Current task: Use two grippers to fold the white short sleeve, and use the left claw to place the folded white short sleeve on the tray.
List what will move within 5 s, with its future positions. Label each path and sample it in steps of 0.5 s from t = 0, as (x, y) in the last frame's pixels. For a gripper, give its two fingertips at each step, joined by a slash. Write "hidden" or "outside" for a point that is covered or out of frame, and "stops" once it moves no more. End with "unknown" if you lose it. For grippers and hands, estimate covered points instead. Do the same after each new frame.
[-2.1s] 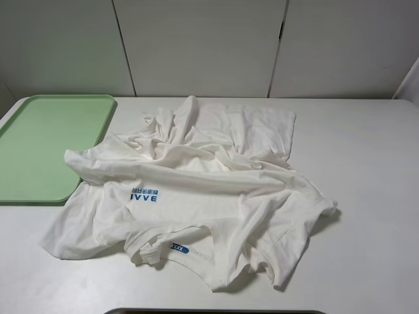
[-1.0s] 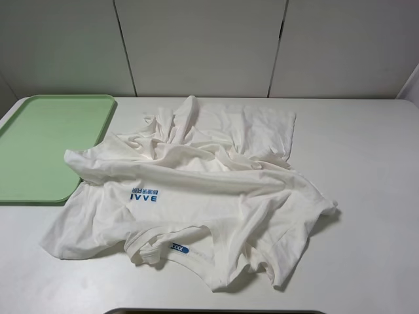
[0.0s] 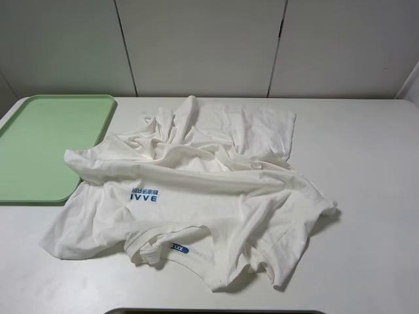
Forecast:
left gripper: outside outside outside outside outside outside (72, 211)/(63, 154) (70, 210)/(64, 156) (67, 208)/(66, 158) (68, 203)/(72, 158) (85, 191)/(86, 150)
right gripper: outside outside outside outside (365, 90)/(364, 75) (311, 128)/(316, 108) (258, 166)/(268, 142) (249, 183)/(259, 155) (253, 194)/(261, 162) (258, 204)/(264, 169) (265, 206)/(272, 173)

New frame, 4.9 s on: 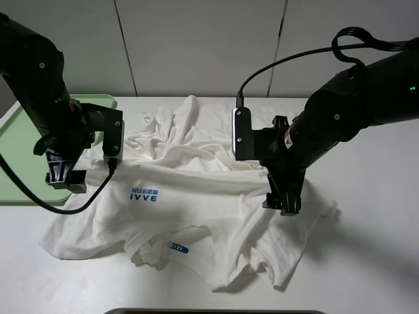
white short-sleeve shirt: (195, 190) (195, 190) (195, 190) (195, 190) (195, 190) (196, 190) (197, 188) (197, 183) (199, 169) (200, 139) (195, 107)
left gripper: (85, 191)/(86, 150) (82, 191)/(85, 151) (80, 192)/(84, 152) (91, 197)/(93, 159) (98, 193)/(98, 164) (100, 180)/(100, 172) (100, 172)/(100, 168) (94, 155)/(94, 151) (84, 127)/(83, 123) (64, 91)/(63, 87) (16, 48)/(15, 44)
right gripper: (263, 207)/(270, 173) (276, 203)/(283, 172) (282, 211)/(283, 175) (281, 210)/(283, 175) (280, 206)/(283, 178) (281, 194)/(283, 186) (284, 186)/(285, 182) (289, 168)/(291, 164) (301, 139)/(303, 135) (319, 114)/(320, 110) (338, 82)/(339, 78)

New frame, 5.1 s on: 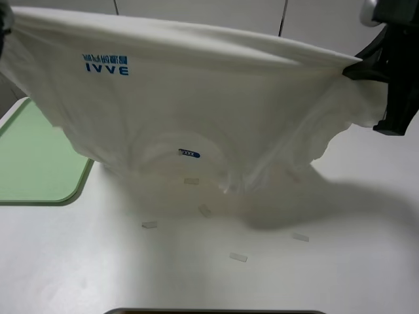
white short-sleeve shirt: (193, 99) (195, 75) (196, 82) (200, 88) (203, 108) (207, 129) (209, 144) (212, 141) (215, 139) (226, 149) (237, 158)
left gripper: (3, 38)/(3, 34) outside outside outside outside outside outside outside (43, 60)/(43, 56) (62, 89)/(62, 85) (81, 118)/(80, 114)
right gripper: (342, 74)/(344, 69) (405, 42)/(407, 38) outside outside outside outside outside outside (357, 31)/(358, 27) (359, 66)/(360, 62) (361, 101)/(362, 97)

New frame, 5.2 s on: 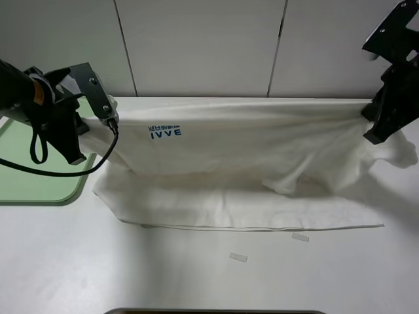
white short-sleeve shirt: (241, 162) (244, 173) (236, 184) (229, 186) stops
left gripper: (89, 130)/(88, 126) (90, 145)/(89, 140) (94, 166)/(89, 151) (94, 165)/(87, 145) (80, 136)/(75, 114) outside outside outside outside outside outside
right gripper: (361, 114)/(363, 111) (364, 136)/(366, 132) (367, 155)/(374, 141) (372, 149)/(382, 133) (385, 131)/(388, 117) (388, 131)/(384, 118) (383, 140)/(378, 126) (382, 142)/(377, 128) (382, 143)/(377, 129) (379, 141)/(374, 127) (376, 139)/(372, 126)

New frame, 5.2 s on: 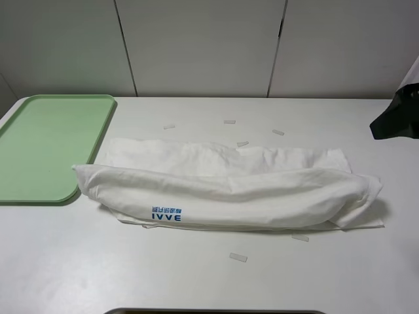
white short-sleeve shirt: (228, 186) (229, 186) (230, 186) (230, 186) (230, 186) (235, 186) (251, 184) (265, 183) (278, 182) (282, 181) (273, 181)
right gripper: (375, 139)/(371, 125) (360, 157)/(372, 146) (345, 176)/(373, 167) (331, 195)/(374, 188) (326, 198)/(362, 192) (336, 194)/(344, 192) (355, 177)/(361, 175) (361, 168)/(367, 165) (367, 159)/(372, 156) (354, 150)/(368, 142) (317, 141)/(350, 122)

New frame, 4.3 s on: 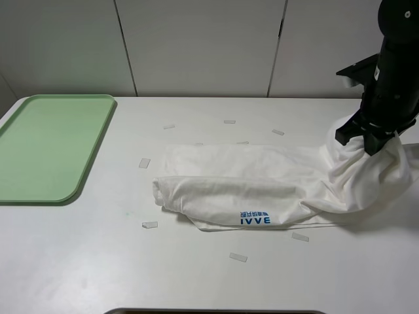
white short-sleeve shirt: (285, 181) (277, 181) (268, 181) (263, 184) (261, 186) stops
right gripper: (370, 154)/(376, 151) (333, 145)/(358, 131) (296, 135)/(340, 110) (311, 113)/(366, 86) (343, 106)/(400, 85) (327, 150)/(377, 134) (295, 198)/(340, 182) (281, 212)/(323, 194) (311, 180)/(363, 159) (372, 167)/(417, 154) outside

